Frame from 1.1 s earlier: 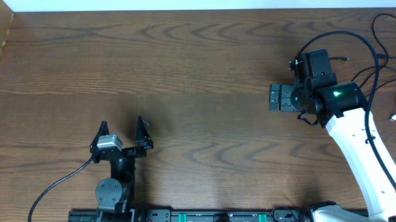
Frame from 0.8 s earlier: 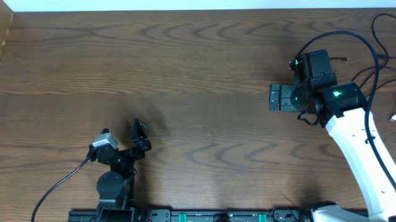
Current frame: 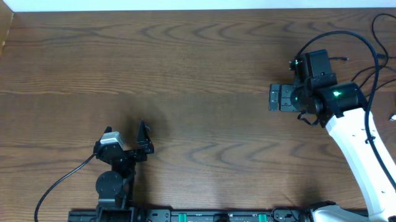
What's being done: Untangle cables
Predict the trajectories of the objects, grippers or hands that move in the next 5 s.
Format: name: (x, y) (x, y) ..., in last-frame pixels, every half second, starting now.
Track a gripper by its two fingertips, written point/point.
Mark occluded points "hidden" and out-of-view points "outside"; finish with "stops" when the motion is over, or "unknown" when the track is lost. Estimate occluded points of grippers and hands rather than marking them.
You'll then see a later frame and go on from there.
robot's right gripper: (271, 95)/(304, 97) (271, 95)/(304, 97) (271, 95)/(304, 97) (271, 95)/(304, 97) (270, 91)/(303, 93) (271, 103)/(301, 105) (276, 117)/(306, 118) (278, 129)/(307, 130) (279, 129)/(309, 129) (285, 125)/(317, 124) (295, 122)/(328, 123)

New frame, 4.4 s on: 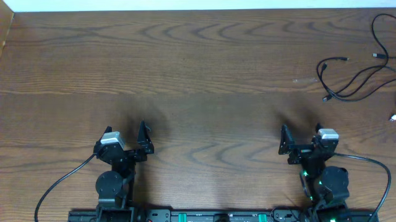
robot's right gripper: (284, 125)/(315, 124) (293, 122)/(325, 123) (300, 122)/(335, 123) stops

